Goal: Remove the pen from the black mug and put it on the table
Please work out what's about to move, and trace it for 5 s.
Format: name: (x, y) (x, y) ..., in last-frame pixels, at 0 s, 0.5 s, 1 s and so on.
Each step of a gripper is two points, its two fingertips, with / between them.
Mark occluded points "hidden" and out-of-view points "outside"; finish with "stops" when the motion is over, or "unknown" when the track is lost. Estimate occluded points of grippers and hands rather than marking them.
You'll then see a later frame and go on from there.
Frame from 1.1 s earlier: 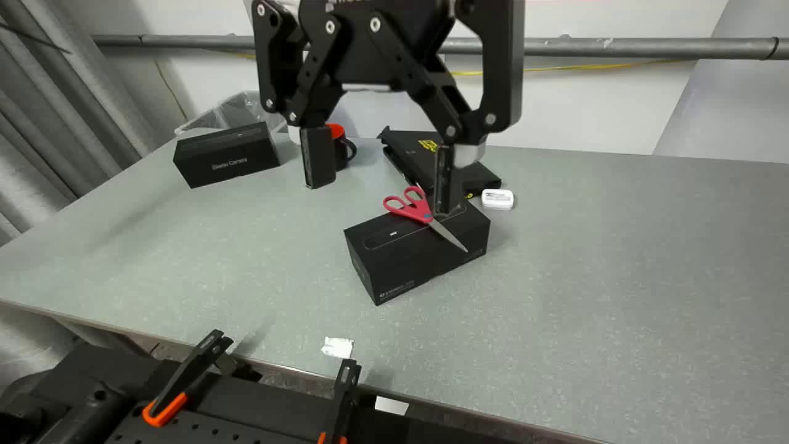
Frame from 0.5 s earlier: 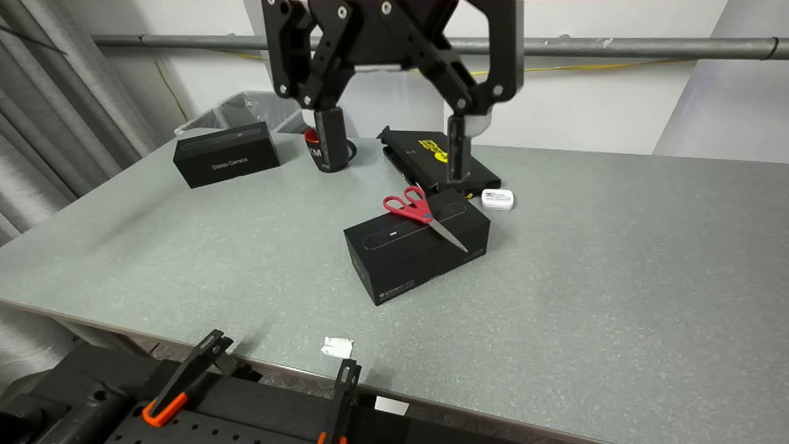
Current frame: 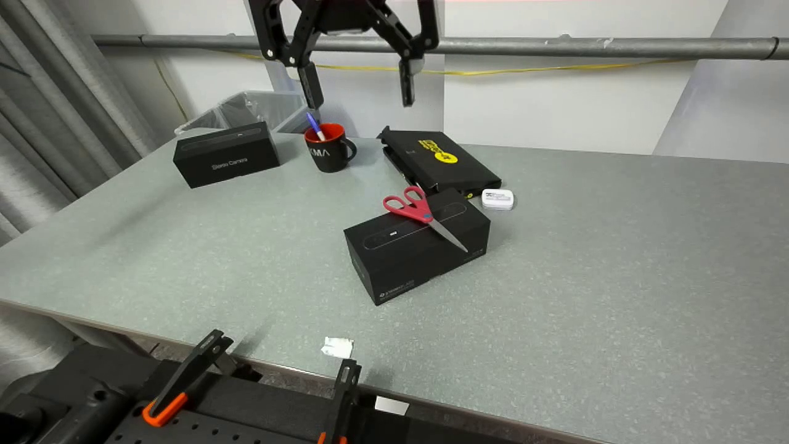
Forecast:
gripper: (408, 100)/(322, 105) (398, 97)/(316, 102) (391, 98)/(325, 108) (355, 73)/(300, 83) (348, 70)/(294, 78) (343, 90)/(293, 99) (336, 100)/(293, 109) (334, 100)/(292, 109) (334, 111)/(294, 121) (327, 111)/(288, 122) (322, 111)/(284, 121)

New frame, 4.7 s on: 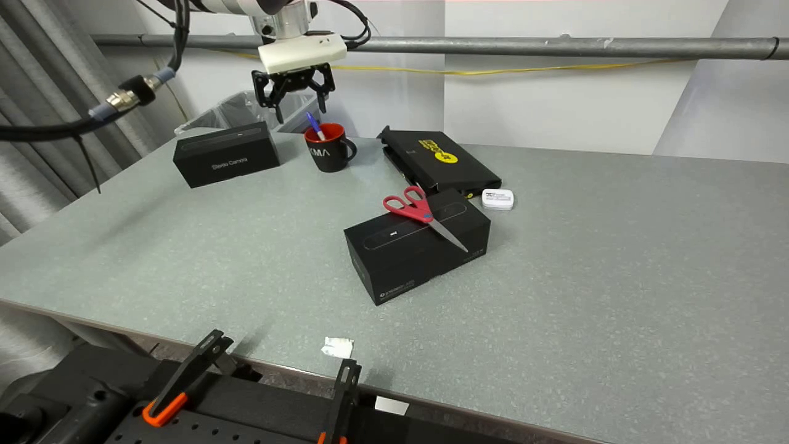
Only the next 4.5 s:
white marker pen with blue cap: (322, 136) (322, 136) (322, 136) (323, 130) (315, 117) (298, 122) (296, 181) (303, 209) stops
gripper: (323, 111)/(284, 121) (325, 111)/(288, 121) (323, 117)/(301, 123) (317, 116)/(311, 118) (316, 86)/(311, 88) (278, 85)/(271, 87) (293, 158)/(286, 159) (300, 179)/(288, 181) (307, 170)/(271, 178) (310, 161)/(266, 170)

